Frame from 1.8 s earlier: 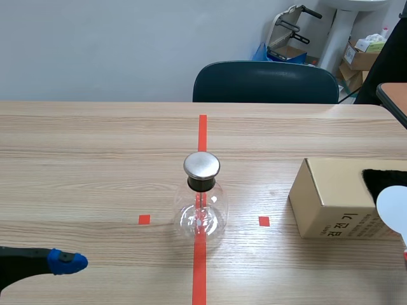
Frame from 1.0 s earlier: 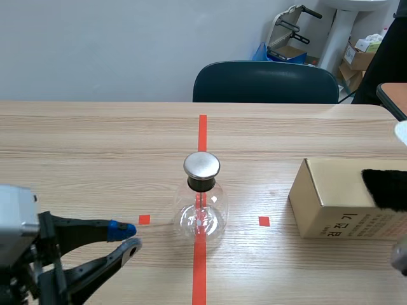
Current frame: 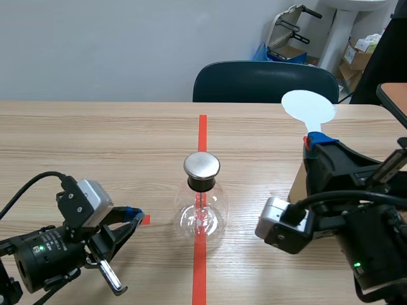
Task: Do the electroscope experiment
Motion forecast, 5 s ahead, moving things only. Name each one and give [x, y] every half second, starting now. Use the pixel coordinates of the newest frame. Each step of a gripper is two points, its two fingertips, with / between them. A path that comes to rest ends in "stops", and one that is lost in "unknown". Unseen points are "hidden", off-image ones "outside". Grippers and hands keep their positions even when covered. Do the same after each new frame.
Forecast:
white paddle with red-taped handle: [310, 117] [294, 143] [294, 144] [294, 144] [294, 144] [293, 144] [293, 144] [293, 144] [293, 144] [282, 146] [223, 166]
robot's left gripper: [144, 215]/[144, 215] [165, 222]/[165, 222] stops
robot's right gripper: [313, 146]/[313, 145] [295, 172]/[296, 171] [295, 172]/[296, 172] [295, 172]/[296, 172] [295, 172]/[296, 172] [295, 173]/[295, 172] [295, 173]/[295, 172] [295, 173]/[295, 172] [295, 173]/[295, 172] [285, 175]/[285, 174] [238, 198]/[238, 197]

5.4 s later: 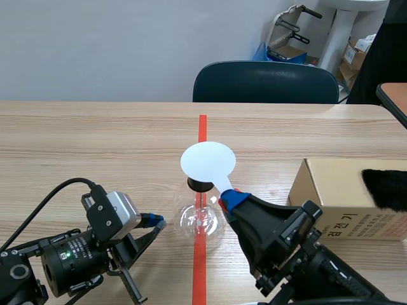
white paddle with red-taped handle: [213, 172] [213, 172] [267, 149] [306, 143] [297, 146] [235, 161] [213, 172] [223, 168] [273, 149] [317, 142] [321, 142]
robot's right gripper: [229, 205]/[229, 204] [229, 205]/[229, 204] [274, 179]/[274, 178] [312, 170]/[312, 169] [298, 172]/[299, 171] [244, 194]/[244, 193] [230, 205]/[230, 204] [230, 204]/[230, 204] [276, 178]/[276, 177] [315, 170]/[316, 169] [318, 169]/[319, 169]

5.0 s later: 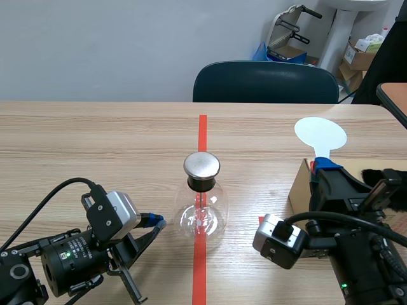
white paddle with red-taped handle: [321, 142] [321, 142] [321, 142] [309, 143] [271, 154] [227, 168] [210, 174] stops
robot's right gripper: [318, 169]/[319, 169] [318, 169]/[319, 169] [318, 169]/[319, 169] [316, 170]/[317, 169] [253, 188]/[254, 187] [228, 206]/[228, 206] stops

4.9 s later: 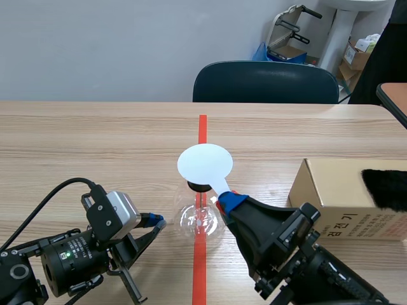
white paddle with red-taped handle: [210, 174] [210, 174] [210, 174] [210, 174] [258, 159] [307, 143] [308, 143] [238, 159] [253, 155] [268, 150] [294, 144]
robot's right gripper: [227, 207]/[227, 206] [227, 207]/[227, 206] [227, 207]/[227, 206] [227, 207]/[227, 206] [251, 190]/[251, 189] [308, 170]/[309, 170] [305, 171]/[305, 170] [248, 191]/[249, 190] [226, 207]/[226, 207] [235, 200]/[235, 199] [294, 173]/[295, 172]

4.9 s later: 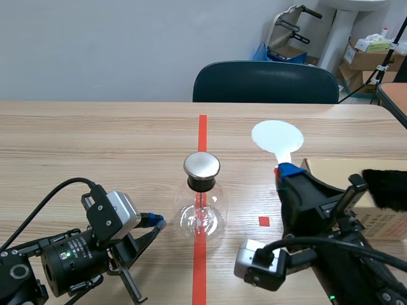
white paddle with red-taped handle: [280, 147] [307, 143] [267, 153] [218, 170] [206, 177] [219, 172] [282, 146] [325, 142] stops
robot's right gripper: [281, 176]/[282, 175] [317, 170]/[317, 169] [272, 180]/[272, 179] [230, 203]/[230, 203] [224, 209]/[224, 209] [224, 209]/[224, 208] [284, 175]/[285, 175] [321, 169]/[322, 169] stops

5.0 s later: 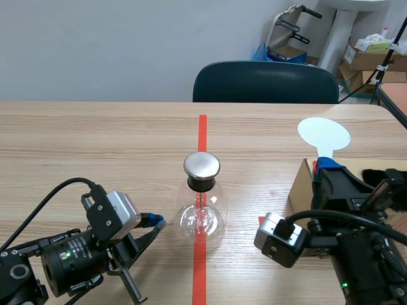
white paddle with red-taped handle: [324, 142] [324, 142] [303, 159] [323, 177] [343, 186] [344, 199] stops
robot's left gripper: [165, 223]/[165, 223] [165, 223]/[165, 223] [149, 207]/[164, 231] [138, 238]/[151, 272] [107, 212]/[121, 248] [85, 232]/[93, 279] stops
robot's right gripper: [321, 169]/[322, 169] [321, 169]/[322, 169] [304, 186]/[305, 185] [326, 206]/[327, 205] [353, 214]/[354, 212] [351, 228]/[351, 227] [352, 231]/[358, 222] [341, 248]/[371, 202] stops

